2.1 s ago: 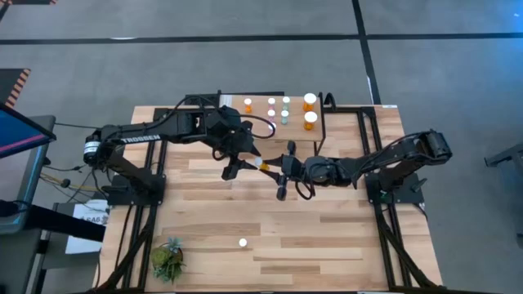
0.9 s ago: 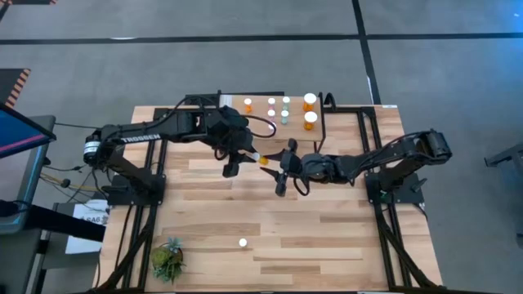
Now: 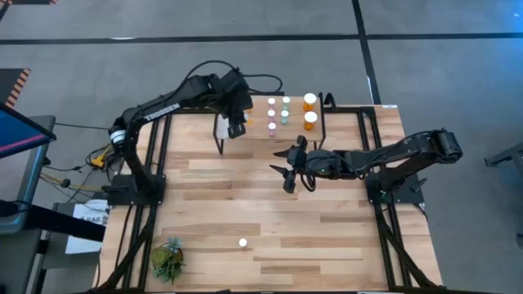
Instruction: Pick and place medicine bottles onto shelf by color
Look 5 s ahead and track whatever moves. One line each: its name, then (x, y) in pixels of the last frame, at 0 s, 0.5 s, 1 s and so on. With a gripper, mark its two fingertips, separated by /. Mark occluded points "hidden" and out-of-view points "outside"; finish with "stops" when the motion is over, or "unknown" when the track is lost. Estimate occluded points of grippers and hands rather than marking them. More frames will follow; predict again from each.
robot's left gripper: (243, 115)/(244, 120) (243, 112)/(244, 117) (245, 114)/(246, 119) (244, 115)/(245, 120) (245, 115)/(246, 120) (245, 112)/(246, 117) (244, 115)/(245, 120) (243, 112)/(244, 120) (233, 109)/(235, 117) (239, 167)/(237, 177) (242, 220)/(238, 232)
robot's right gripper: (269, 166)/(274, 154) (270, 166)/(274, 154) (270, 166)/(274, 155) (270, 166)/(274, 155) (270, 166)/(274, 155) (270, 166)/(274, 155) (270, 166)/(274, 155) (270, 166)/(274, 155) (270, 166)/(274, 155) (276, 168)/(280, 157) (286, 168)/(291, 156)

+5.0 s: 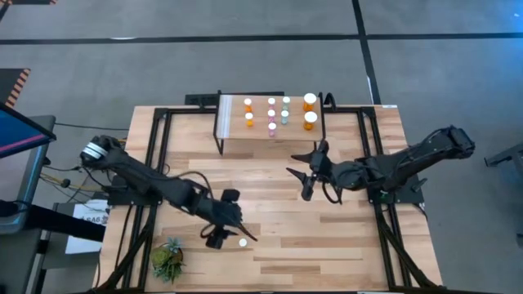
small orange pill bottle with white cap: (243, 243) hidden hidden hidden hidden hidden hidden hidden (244, 156) (251, 135) (249, 131)
robot's left gripper: (242, 220)/(238, 232) (245, 230)/(241, 245) (247, 237)/(242, 251) (248, 234)/(243, 247) (246, 235)/(242, 247) (245, 239)/(243, 246) (245, 237)/(244, 243) (245, 195)/(244, 201) (243, 150)/(243, 157) (252, 129)/(252, 135) (249, 123)/(249, 129)

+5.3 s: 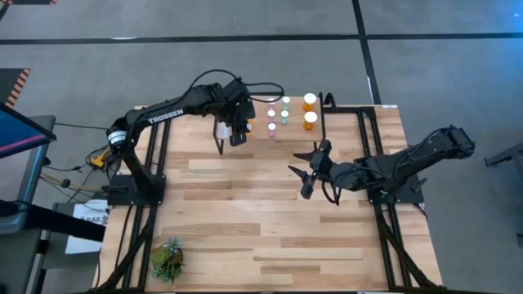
robot's left gripper: (247, 125)/(248, 131) (247, 126)/(248, 132) (246, 121)/(248, 132) (234, 112)/(235, 124) (206, 121)/(206, 129) (191, 144)/(191, 148) (199, 164)/(199, 164) (202, 174)/(202, 174) (201, 184)/(201, 184) (205, 178)/(205, 178) (201, 178)/(201, 178)
robot's right gripper: (288, 166)/(294, 155) (288, 166)/(294, 155) (288, 166)/(294, 155) (288, 163)/(293, 151) (313, 154)/(314, 144) (340, 152)/(340, 148) (340, 155)/(340, 155) (329, 166)/(329, 166) (327, 171)/(327, 169) stops

